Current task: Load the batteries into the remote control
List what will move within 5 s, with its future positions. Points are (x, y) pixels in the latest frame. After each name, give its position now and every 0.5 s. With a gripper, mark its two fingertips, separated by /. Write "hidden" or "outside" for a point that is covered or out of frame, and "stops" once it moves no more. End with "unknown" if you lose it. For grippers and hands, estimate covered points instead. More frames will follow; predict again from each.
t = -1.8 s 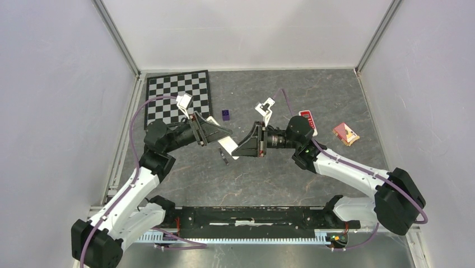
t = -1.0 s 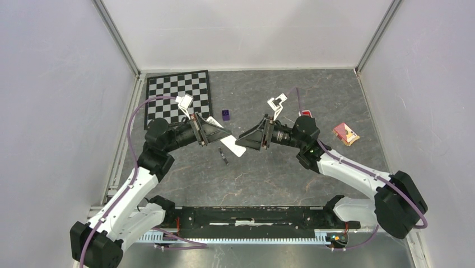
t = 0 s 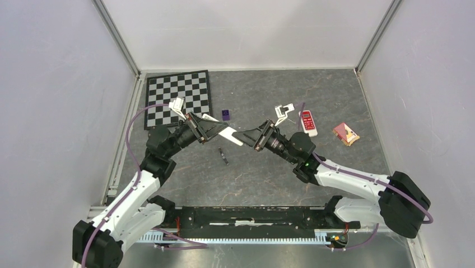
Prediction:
white remote control: (223, 130) (223, 128) (222, 127) (221, 126) (220, 125) (219, 125) (217, 127) (215, 130) (212, 132) (206, 136) (200, 140)
white battery cover: (233, 137) (234, 135) (234, 134) (233, 133) (232, 131) (231, 131) (229, 134) (226, 136) (233, 140) (247, 145) (261, 151)
robot's left gripper: (227, 124)/(227, 123) (227, 123)/(227, 122) (227, 123)/(228, 121) (226, 122)/(227, 121) (224, 121)/(224, 120) (222, 122)/(223, 121) (222, 126)/(223, 125) (218, 126)/(220, 125) (213, 127)/(216, 126) (199, 135)/(202, 134) (199, 137)/(203, 136)
robot's right gripper: (234, 133)/(235, 133) (237, 136)/(240, 135) (229, 131)/(234, 131) (227, 130)/(228, 130) (230, 134)/(230, 134) (232, 135)/(234, 136) (235, 138)/(238, 139) (235, 139)/(235, 139) (233, 136)/(233, 136) (248, 143)/(248, 143) (269, 153)/(272, 154)

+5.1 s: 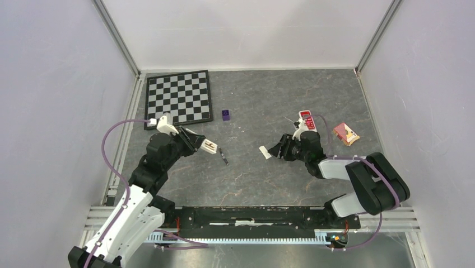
white remote control: (199, 141) (191, 139) (182, 136) (178, 136) (177, 137) (193, 137) (217, 136) (226, 136) stops
small black battery: (225, 159) hidden hidden hidden hidden hidden hidden (241, 142) (235, 144) stops
robot's left gripper: (200, 137)/(203, 136) (205, 133)/(208, 132) (184, 127)/(187, 126) (175, 132)/(178, 130) (175, 132)/(178, 130) (187, 132)/(190, 130) (221, 130)/(223, 130) (232, 132)/(233, 132) stops
robot's right gripper: (269, 151)/(277, 152) (258, 152)/(267, 150) (225, 153)/(233, 149) (223, 159)/(228, 155) (226, 157)/(226, 157) (238, 156)/(238, 156) (253, 135)/(253, 135) (236, 144)/(236, 144) (235, 143)/(235, 143) (234, 143)/(235, 140) (234, 144)/(245, 129)

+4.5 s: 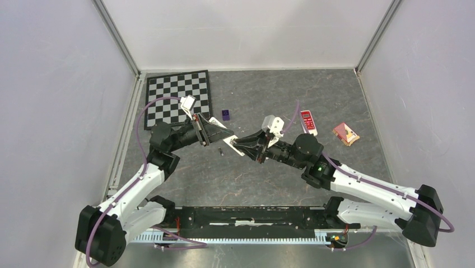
white remote control: (227, 137) (227, 134) (227, 132) (227, 130) (227, 130) (227, 131) (226, 130) (224, 132) (199, 136) (186, 138) (180, 138)
small black battery: (235, 144) (235, 141) (236, 138) hidden hidden hidden hidden (232, 141) (208, 143) (195, 143) (189, 143)
robot's left gripper: (233, 132)/(234, 132) (233, 131)/(233, 131) (232, 126)/(232, 126) (231, 125)/(232, 125) (232, 125)/(232, 126) (232, 125)/(232, 125) (231, 125)/(232, 125) (230, 127)/(231, 126) (200, 133)/(203, 131) (178, 136)/(181, 133) (178, 136)/(182, 134)
robot's right gripper: (234, 143)/(235, 140) (234, 143)/(246, 128) (240, 131)/(253, 129) (231, 134)/(242, 137) (228, 134)/(237, 137) (232, 132)/(236, 135) (233, 134)/(236, 135) (231, 136)/(241, 134) (231, 142)/(241, 139) (215, 155)/(224, 150) (219, 156)/(223, 153)

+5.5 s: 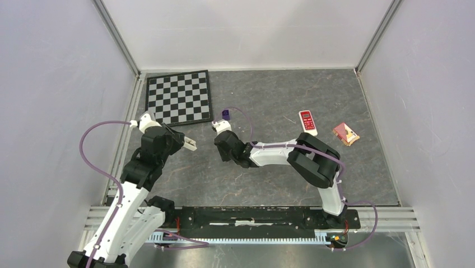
white remote control: (180, 138) (187, 136) (198, 134) (219, 137) stops
small black battery: (189, 143) (197, 140) (208, 139) (227, 144) (231, 148) (231, 149) (230, 148) (229, 146) (228, 145) (228, 144) hidden
robot's left gripper: (178, 136)/(182, 134) (182, 134)/(185, 131) (200, 128)/(203, 127) (221, 131)/(222, 131) (225, 137)/(226, 136) stops
robot's right gripper: (221, 151)/(224, 150) (222, 149)/(222, 149) (233, 149)/(233, 149) (234, 148)/(234, 148) (232, 143)/(232, 143) (233, 146)/(233, 146) (235, 147)/(235, 147) (232, 145)/(232, 145) (231, 143)/(231, 143) (229, 145)/(232, 140) (228, 144)/(233, 137)

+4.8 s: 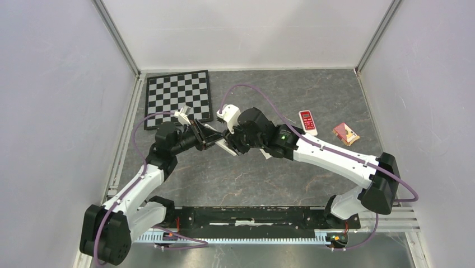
robot's left gripper: (224, 137)/(225, 135) (224, 137)/(225, 135) (224, 132)/(224, 129) (223, 130)/(222, 127) stops
robot's right gripper: (228, 145)/(233, 139) (225, 144)/(238, 131) (235, 140)/(249, 132) (240, 142)/(251, 138) (242, 135)/(249, 133) (240, 134)/(245, 133) (237, 135)/(241, 134) (244, 132)/(249, 130) (236, 136)/(242, 135) stops

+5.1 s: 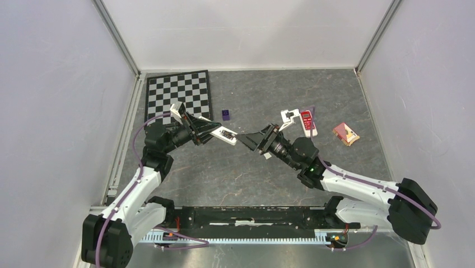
white remote control: (219, 131) (219, 131) (218, 131) (216, 129) (215, 132) (214, 136) (213, 140) stops
small black battery: (227, 136) (227, 136) (227, 136) (225, 135) (224, 137) (223, 142) (221, 146) stops
small black battery: (228, 134) (228, 134) (228, 134) (226, 132) (225, 135) (224, 140) (222, 144) stops
robot's left gripper: (222, 127)/(221, 124) (222, 127)/(221, 124) (222, 127)/(221, 124) (221, 127)/(220, 124) (217, 125)/(217, 124) (217, 131)/(218, 130) (214, 135)/(216, 134) (211, 138)/(213, 137) stops
robot's right gripper: (237, 135)/(243, 134) (238, 134)/(245, 133) (235, 133)/(242, 132) (233, 133)/(239, 133) (229, 132)/(235, 132) (231, 138)/(244, 132) (244, 142)/(259, 130) (263, 161)/(273, 153) (265, 158)/(271, 153) stops

